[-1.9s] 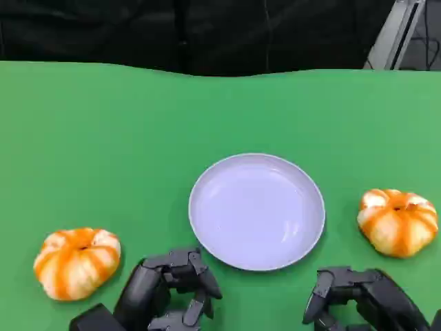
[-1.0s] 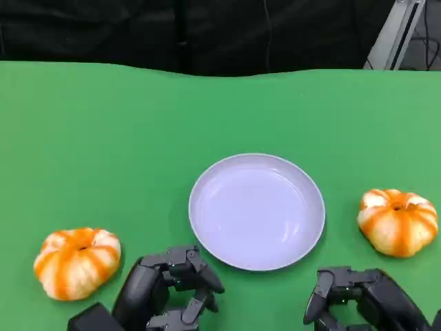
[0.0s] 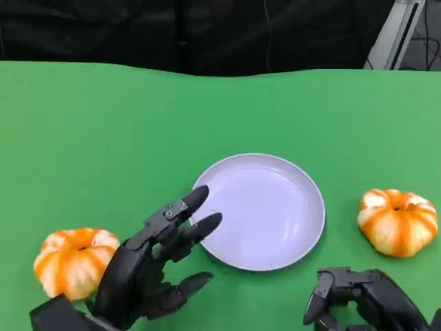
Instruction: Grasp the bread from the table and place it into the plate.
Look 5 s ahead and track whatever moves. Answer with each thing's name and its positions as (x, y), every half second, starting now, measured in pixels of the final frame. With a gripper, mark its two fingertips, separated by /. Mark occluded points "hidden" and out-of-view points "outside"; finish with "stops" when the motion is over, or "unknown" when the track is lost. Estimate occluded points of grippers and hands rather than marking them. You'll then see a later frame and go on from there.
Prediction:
orange striped bread roll: (77, 263) (77, 263) (77, 263) (77, 263) (77, 263) (75, 257) (75, 254) (75, 256) (88, 252) (104, 246) (120, 240)
left gripper: (213, 276)/(207, 187) (181, 264)/(172, 167) (148, 261)/(140, 166) (124, 274)/(117, 189) (113, 283)/(103, 207) (109, 280)/(99, 215) (106, 277)/(98, 221) (104, 275)/(100, 224) (115, 272)/(112, 224) (129, 268)/(126, 223) (143, 264)/(140, 222)

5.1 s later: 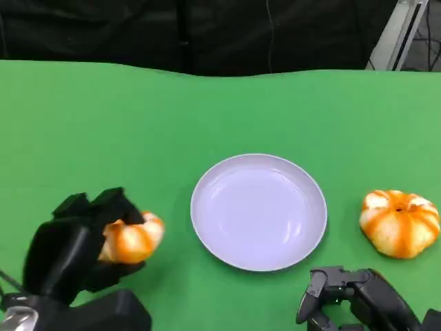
orange striped bread roll: (123, 239) (168, 228) (204, 211) (226, 201) (241, 206) (252, 209) (255, 218) (257, 227) (259, 234) stops
left gripper: (145, 263)/(143, 222) (189, 253)/(190, 212) (221, 237)/(225, 196) (239, 227)/(245, 187) (252, 232)/(261, 193) (262, 234)/(274, 197) (263, 224)/(276, 181) (265, 215)/(278, 165) (258, 204)/(271, 148) (216, 188)/(225, 124) (185, 219)/(201, 151)
right gripper: (311, 314)/(297, 322) (310, 315)/(296, 324) (308, 316)/(294, 325) (306, 317)/(292, 326) (304, 318)/(289, 327) stops

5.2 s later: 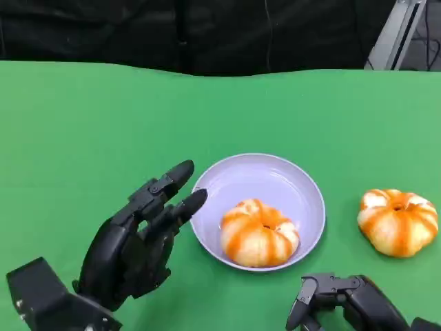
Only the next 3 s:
left gripper: (172, 231)/(192, 161) (156, 281)/(185, 204) (164, 293)/(180, 228) (189, 285)/(188, 230) (187, 283)/(200, 252) (186, 293)/(200, 282) (185, 303)/(200, 313)
right gripper: (304, 321)/(287, 330) (307, 320)/(291, 330) (307, 319)/(291, 328) (308, 318)/(292, 328) (309, 318)/(294, 328) (312, 314)/(297, 323) (316, 310)/(300, 318)

